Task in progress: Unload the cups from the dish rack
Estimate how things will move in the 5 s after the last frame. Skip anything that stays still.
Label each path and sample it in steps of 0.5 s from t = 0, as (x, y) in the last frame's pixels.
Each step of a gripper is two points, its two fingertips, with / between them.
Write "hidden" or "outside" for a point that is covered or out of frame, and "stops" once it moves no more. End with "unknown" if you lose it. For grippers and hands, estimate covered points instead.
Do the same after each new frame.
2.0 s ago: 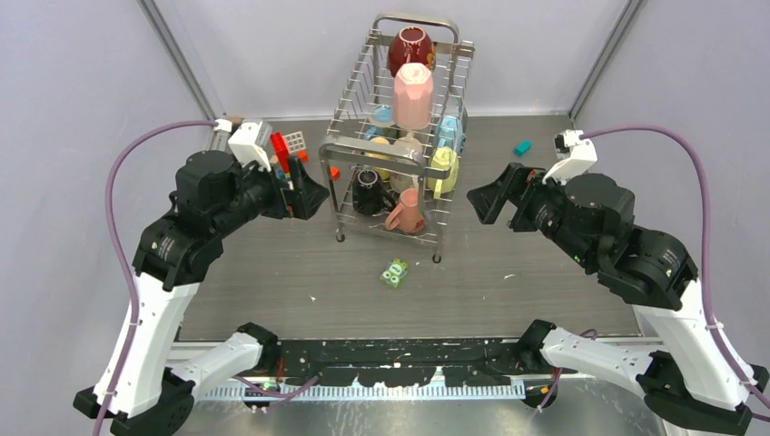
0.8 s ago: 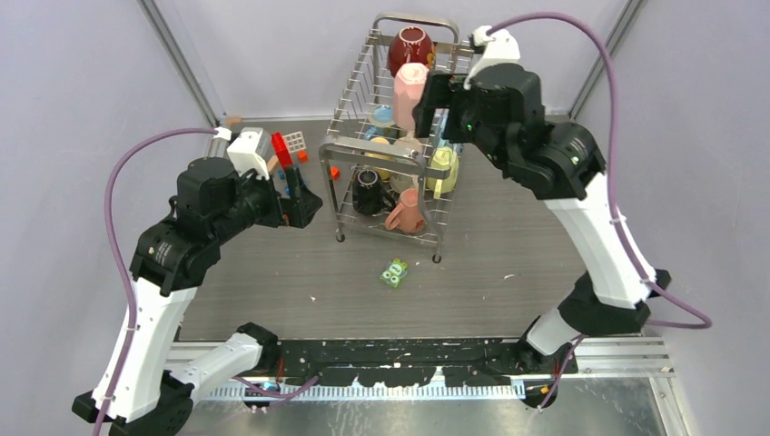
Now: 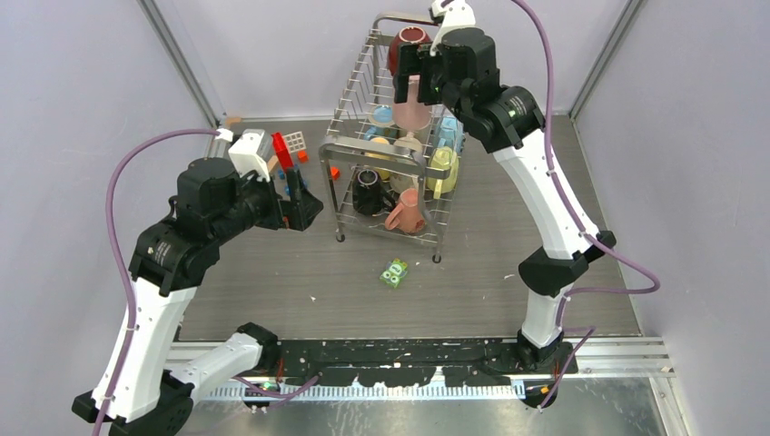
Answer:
pink faceted mug: (413, 95) (413, 95) (413, 95) (404, 98) (403, 86) (380, 90) (372, 89) (369, 89) (368, 88) (352, 84) (284, 90)
robot's left gripper: (284, 197)/(322, 203) (285, 197)/(323, 203) (286, 200)/(324, 202) (293, 186)/(327, 182) (324, 139)/(348, 128) (344, 103)/(351, 91) (353, 100)/(354, 88) (362, 91)/(362, 84) (365, 87)/(365, 85) (349, 69)/(349, 67) (291, 66)/(293, 65)
robot's right gripper: (396, 80)/(439, 75) (388, 91)/(429, 83) (390, 90)/(428, 83) (383, 86)/(420, 84) (388, 60)/(421, 70) (364, 64)/(386, 80) (358, 62)/(374, 82) (352, 65)/(364, 85) (357, 64)/(368, 86) (375, 77)/(387, 93) (414, 102)/(436, 108)

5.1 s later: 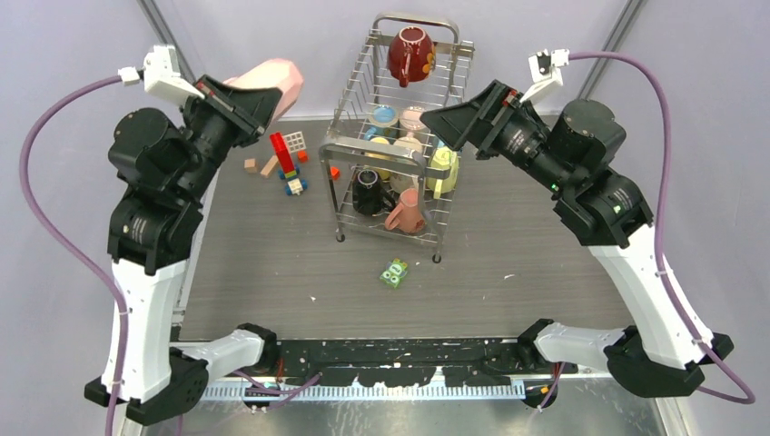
pink faceted mug: (265, 92) (260, 159) (259, 187) (256, 210) (254, 208) stops
robot's left gripper: (275, 89)/(277, 88) (281, 180)/(284, 179) (294, 204)/(296, 203) (271, 205)/(273, 205) (265, 203)/(267, 202) (252, 200)/(275, 191) (245, 179)/(280, 164) (266, 170)/(302, 157) (267, 173)/(303, 165) (271, 178)/(306, 171) (268, 181)/(304, 176)
robot's right gripper: (424, 114)/(450, 119) (460, 143)/(494, 146) (468, 164)/(505, 167) (473, 173)/(509, 174) (469, 176)/(506, 178) (462, 178)/(499, 179) (456, 174)/(494, 176) (442, 123)/(484, 128) (408, 59)/(453, 61) (388, 61)/(426, 60) (397, 61)/(425, 62)

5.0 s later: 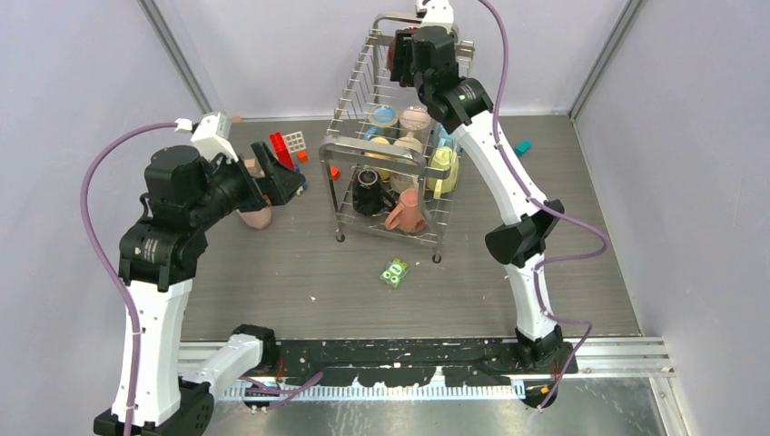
dark red mug with white interior: (411, 54) (411, 54) (411, 54) (411, 54) (413, 52) (415, 45) (409, 41) (386, 60) (357, 87) (341, 92) (332, 88)
robot's left gripper: (268, 181)/(304, 176) (269, 182)/(304, 177) (272, 185)/(307, 179) (273, 186)/(308, 180) (278, 184)/(311, 177) (281, 181)/(312, 171) (282, 163)/(310, 150) (297, 135)/(312, 119) (314, 106)/(310, 85) (320, 95)/(305, 74) (324, 81)/(321, 79)
robot's right gripper: (397, 61)/(425, 62) (404, 63)/(425, 63) (406, 71)/(427, 71) (412, 73)/(421, 72) (414, 70)/(422, 70) (418, 64)/(426, 64) (412, 58)/(420, 59) (400, 83)/(408, 83) (373, 110)/(379, 110) (358, 113)/(363, 113) (352, 114)/(356, 113)

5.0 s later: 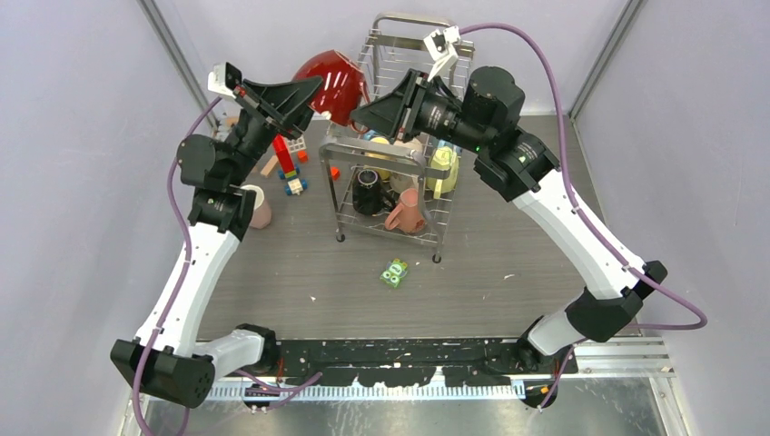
dark red mug with white interior: (332, 88) (328, 97) (319, 110) (299, 163) (278, 223) (285, 235) (292, 221) (293, 213) stops
robot's left gripper: (323, 81)/(322, 79) (332, 84)/(331, 82) (327, 96)/(327, 95) (292, 161)/(294, 161) (290, 220)/(293, 220) (307, 226)/(310, 225) (313, 218)/(316, 218) (317, 209)/(320, 209) (313, 214)/(316, 214) (308, 210)/(319, 209) (303, 189)/(320, 187)
robot's right gripper: (352, 114)/(356, 114) (354, 119)/(375, 113) (397, 131)/(425, 123) (411, 139)/(445, 132) (423, 137)/(461, 133) (463, 135)/(503, 133) (475, 143)/(516, 141) (477, 143)/(518, 142) (472, 143)/(513, 142) (469, 144)/(510, 143) (465, 147)/(506, 145)

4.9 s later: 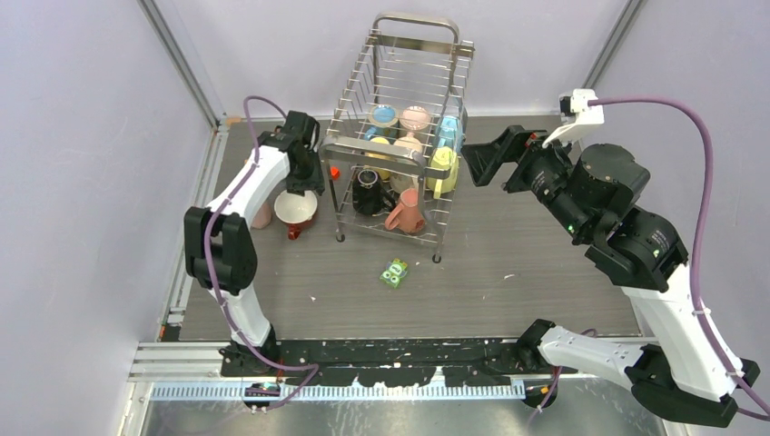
robot's left gripper: (305, 194)/(320, 193) (289, 168)/(312, 165) (263, 131)/(303, 122) (260, 136)/(300, 127) (274, 166)/(310, 159) (274, 174)/(309, 168) (278, 178)/(312, 171) stops
robot's right gripper: (465, 146)/(506, 144) (466, 148)/(507, 146) (469, 152)/(511, 152) (470, 163)/(510, 172) (456, 167)/(490, 182) (441, 170)/(473, 180) (437, 163)/(469, 169) (431, 157)/(463, 161) (426, 165)/(457, 165) (429, 163)/(458, 164) (436, 161)/(464, 165)

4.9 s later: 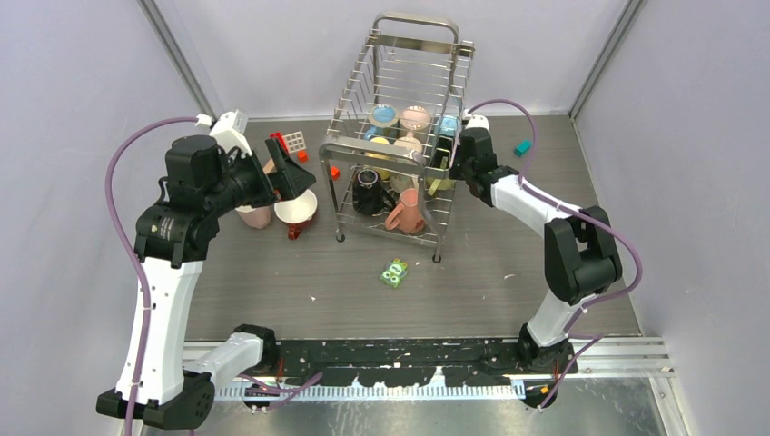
pale yellow faceted mug: (443, 170) (449, 164) (464, 167) (485, 194) (476, 242) (461, 256) (437, 260) (418, 259) (413, 251) (411, 252) (392, 266)
robot's left gripper: (280, 183)/(313, 176) (279, 186)/(313, 179) (280, 207)/(312, 197) (299, 255)/(326, 244) (321, 285)/(341, 271) (372, 292)/(395, 283) (397, 272)/(406, 256) (402, 260)/(404, 247) (403, 252)/(402, 245) (400, 245)/(400, 244) (385, 256)/(386, 255)
robot's right gripper: (434, 163)/(462, 165) (445, 150)/(472, 159) (460, 152)/(486, 165) (484, 174)/(510, 191) (472, 225)/(495, 244) (457, 241)/(476, 260) (434, 247)/(449, 265) (416, 244)/(428, 261) (413, 236)/(420, 253) (413, 238)/(418, 255) (414, 241)/(424, 260)

